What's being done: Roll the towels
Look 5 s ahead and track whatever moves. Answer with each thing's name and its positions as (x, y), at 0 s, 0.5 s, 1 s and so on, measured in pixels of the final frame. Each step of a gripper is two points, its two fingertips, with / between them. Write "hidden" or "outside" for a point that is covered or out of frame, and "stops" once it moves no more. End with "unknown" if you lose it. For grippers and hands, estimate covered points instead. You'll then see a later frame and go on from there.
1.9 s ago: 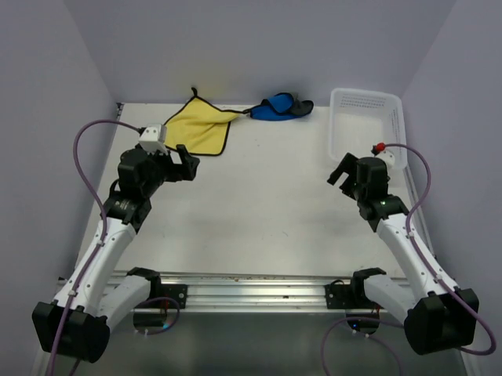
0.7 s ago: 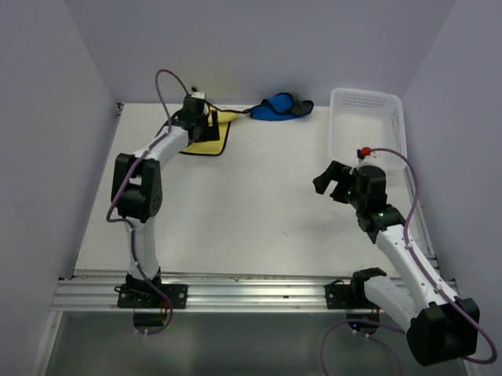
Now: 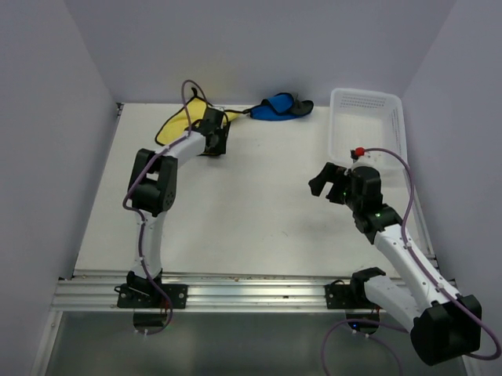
yellow towel with black trim: (198, 128) (198, 129) (214, 163) (227, 192) (224, 201) (223, 206) (223, 206) (225, 204) (254, 202) (264, 213) (268, 217)
robot's left gripper: (209, 150)/(221, 151) (217, 153)/(217, 153) (215, 175)/(215, 175) (219, 239)/(219, 239) (223, 248)/(223, 248) (225, 247)/(225, 247) (225, 247)/(225, 247) (221, 241)/(221, 241) (220, 223)/(220, 223) (223, 201)/(223, 201) (221, 201)/(221, 201)
robot's right gripper: (310, 182)/(334, 187) (313, 182)/(336, 188) (310, 188)/(334, 193) (295, 202)/(315, 204) (279, 209)/(293, 210) (266, 200)/(278, 199) (266, 197)/(272, 196) (271, 203)/(271, 203) (295, 201)/(295, 201) (314, 209)/(314, 209) (319, 210)/(319, 210)

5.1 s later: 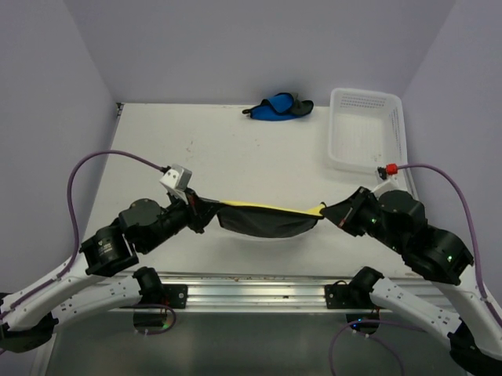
yellow towel with black trim: (269, 219) (265, 219) (259, 200) (261, 188) (262, 204) (261, 227) (258, 212) (258, 209) (260, 212) stops
robot's left gripper: (223, 203)/(223, 203) (222, 199)/(222, 199) (223, 177)/(223, 177) (221, 172)/(221, 172) (228, 211)/(228, 211) (222, 199)/(222, 199) (220, 175)/(220, 175) (223, 198)/(223, 198) (224, 217)/(224, 217) (222, 222)/(222, 222) (221, 228)/(222, 228)
robot's right gripper: (322, 210)/(322, 210) (311, 203)/(311, 203) (305, 175)/(305, 175) (313, 173)/(313, 173) (326, 206)/(326, 206) (306, 196)/(306, 196) (298, 175)/(298, 175) (298, 192)/(298, 192) (301, 208)/(301, 208) (301, 214)/(301, 214) (299, 218)/(299, 218)

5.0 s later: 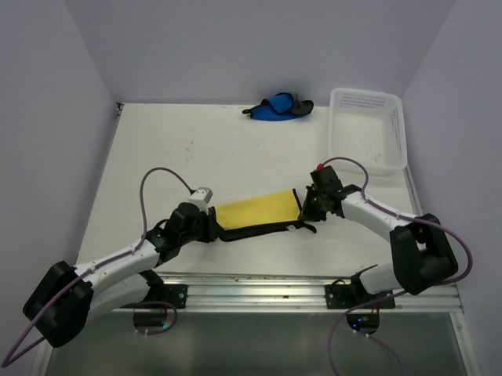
robot's left gripper: (220, 228)/(222, 229) (218, 225)/(229, 227) (227, 214)/(237, 215) (233, 208)/(233, 208) (222, 218)/(222, 218) (221, 215)/(221, 215) (221, 215)/(221, 215) (221, 214)/(221, 214) (222, 214)/(222, 214) (218, 218)/(223, 218) (214, 219)/(222, 219)
robot's right gripper: (300, 218)/(300, 218) (298, 216)/(303, 218) (303, 213)/(309, 214) (275, 190)/(276, 190) (261, 199)/(262, 199) (265, 197)/(267, 198) (280, 194)/(283, 194) (287, 193)/(292, 194) (290, 198)/(296, 199) (293, 184)/(302, 185) (303, 221)/(312, 222)

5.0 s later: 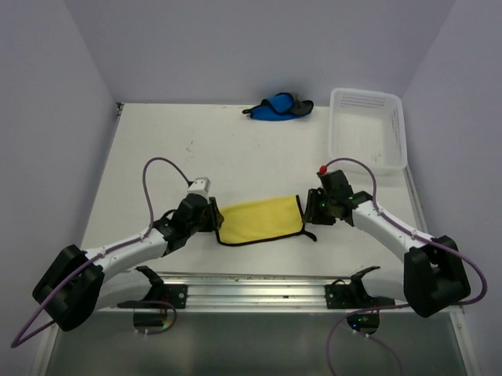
yellow towel with black trim: (260, 221) (260, 221) (260, 221) (262, 220) (262, 221) (254, 223) (250, 227) (246, 228) (244, 230) stops
robot's left gripper: (214, 218)/(222, 218) (214, 226)/(223, 226) (216, 226)/(224, 226) (217, 226)/(225, 226) (217, 224)/(217, 224) (218, 229)/(218, 229) stops
robot's right gripper: (303, 220)/(312, 221) (300, 224)/(308, 226) (298, 229)/(304, 229) (302, 228)/(303, 228) (303, 220)/(304, 220) (290, 219)/(291, 219) (266, 224)/(266, 224) (243, 226)/(243, 226) (234, 229)/(234, 229) (229, 233)/(230, 232) (224, 235)/(227, 233)

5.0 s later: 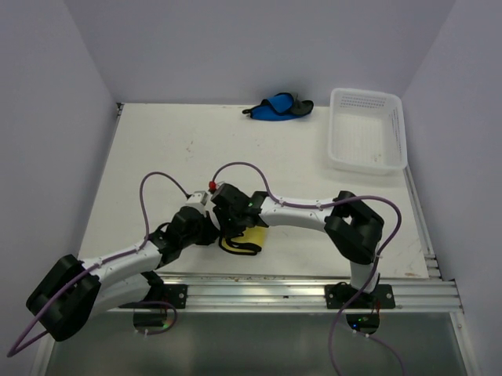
robot's left gripper: (219, 232)/(219, 232) (217, 231)/(218, 231) (212, 224)/(222, 224) (216, 224)/(227, 225) (220, 231)/(225, 232) (225, 230)/(225, 230) (225, 228)/(225, 228) (224, 236)/(224, 236) (215, 235)/(229, 238) (224, 231)/(234, 233) (226, 238)/(236, 241)
robot's right gripper: (224, 235)/(227, 233) (227, 230)/(238, 226) (248, 216)/(256, 213) (253, 218)/(261, 216) (255, 220)/(263, 218) (256, 221)/(264, 219) (260, 220)/(266, 218) (263, 217)/(266, 216) (259, 223)/(262, 223) stops

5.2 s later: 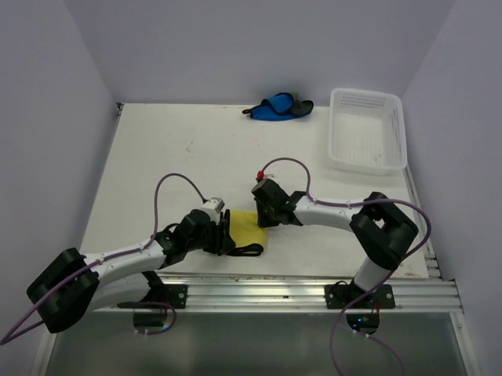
robot's left gripper: (226, 242)/(235, 244) (229, 242)/(232, 243) (228, 241)/(228, 241) (228, 237)/(228, 237) (222, 248)/(222, 248) (215, 241)/(227, 242) (213, 212)/(227, 213) (241, 215)/(241, 215) (235, 213)/(235, 213) stops
robot's right gripper: (259, 223)/(262, 223) (259, 223)/(261, 223) (259, 223)/(261, 223) (257, 223)/(262, 222) (255, 222)/(261, 221) (250, 218)/(259, 216) (257, 214)/(260, 213) (262, 215)/(263, 215) (263, 217)/(264, 217) (263, 217)/(264, 217) (246, 227)/(247, 226)

